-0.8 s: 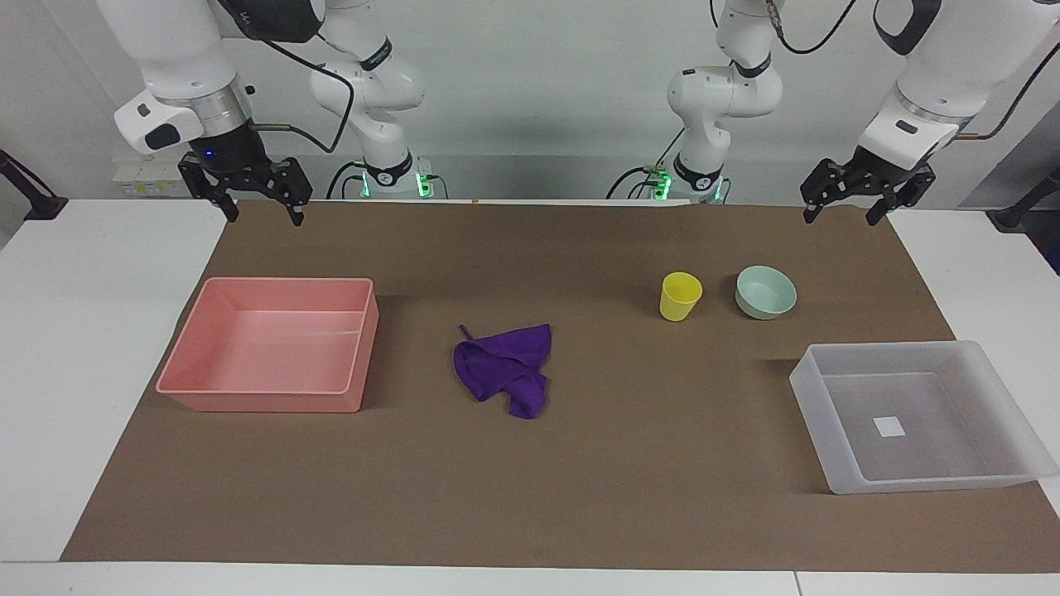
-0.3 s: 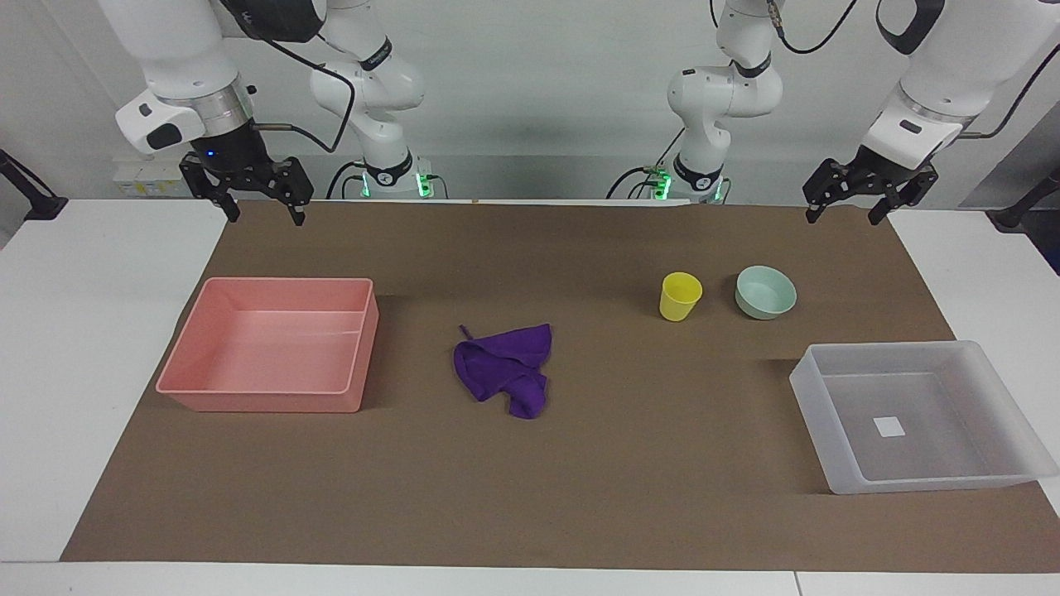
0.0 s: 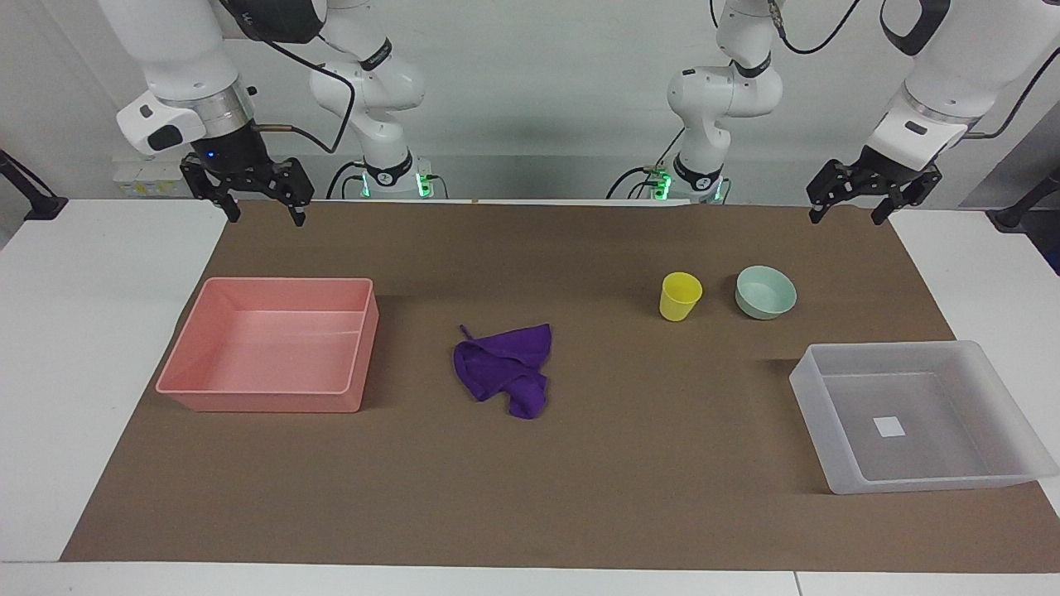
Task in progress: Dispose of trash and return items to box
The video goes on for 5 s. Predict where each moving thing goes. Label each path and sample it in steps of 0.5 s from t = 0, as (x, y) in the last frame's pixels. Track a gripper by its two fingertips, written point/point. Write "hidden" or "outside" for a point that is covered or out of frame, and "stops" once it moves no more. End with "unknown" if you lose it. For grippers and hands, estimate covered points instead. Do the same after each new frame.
purple cloth: (505, 366) (505, 366) (505, 366) (505, 366) (505, 366) (505, 366) (505, 367) (502, 365) (488, 349) (454, 317) (378, 283)
pale green bowl: (765, 291) (765, 291) (765, 291) (765, 291) (765, 291) (774, 293) (791, 289) (852, 304) (912, 357) (907, 404) (894, 419)
robot's left gripper: (818, 219)/(875, 219) (828, 215)/(879, 212) (814, 243)/(859, 238) (769, 280)/(810, 277) (775, 292)/(815, 289) (783, 301)/(790, 301) (816, 292)/(817, 292) (877, 281)/(879, 281) (938, 374)/(940, 374) (915, 405)/(916, 404) (933, 404)/(963, 396)
robot's right gripper: (238, 218)/(298, 222) (242, 223)/(302, 227) (280, 259)/(338, 260) (349, 308)/(404, 305) (421, 351)/(471, 344) (482, 373)/(528, 364) (497, 374)/(524, 369) (503, 363)/(505, 363) (478, 328)/(480, 328) (423, 276)/(425, 277) (297, 226)/(299, 227)

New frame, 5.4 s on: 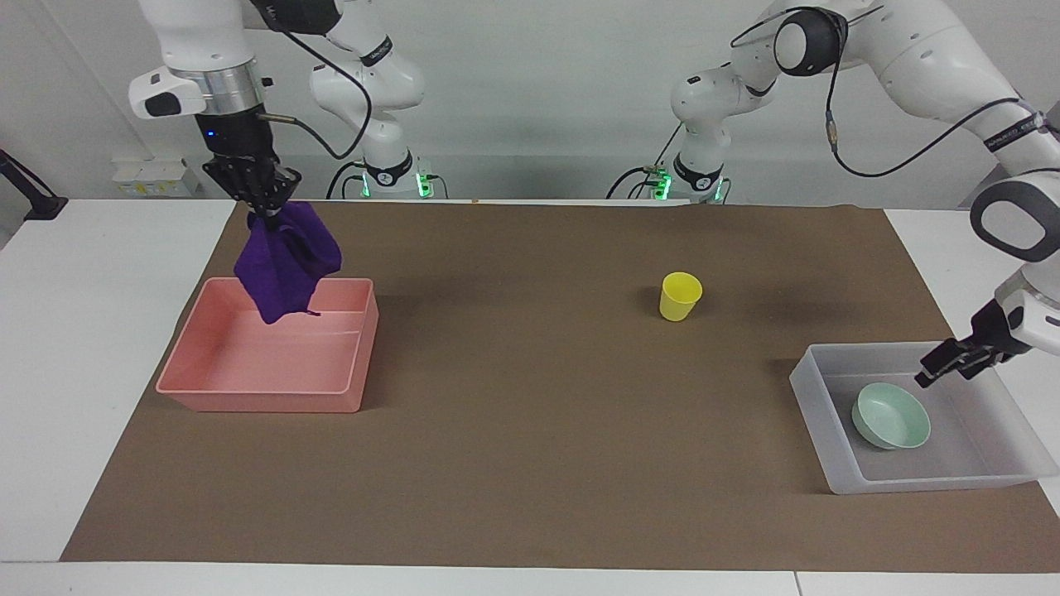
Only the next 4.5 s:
purple cloth: (287, 262) (272, 328) (284, 352) stops
yellow cup: (679, 296) (679, 296) (679, 296) (680, 295) (701, 297) (796, 297) (891, 337) (904, 382) (891, 399) (889, 402)
robot's left gripper: (858, 315)/(902, 313) (735, 271)/(779, 277) (689, 287)/(729, 294) (690, 295)/(710, 297) (705, 298)/(707, 298) (810, 285)/(811, 284) (927, 325)/(929, 325) (914, 382)/(915, 381) (895, 390)/(910, 384) (917, 377)/(956, 363)
robot's right gripper: (238, 248)/(240, 248) (259, 307)/(261, 308) (265, 336)/(284, 340) (269, 322)/(318, 330) (253, 261)/(308, 269) (232, 206)/(290, 216) (230, 198)/(290, 205) (240, 201)/(300, 205) (230, 192)/(290, 194) (234, 194)/(294, 195)

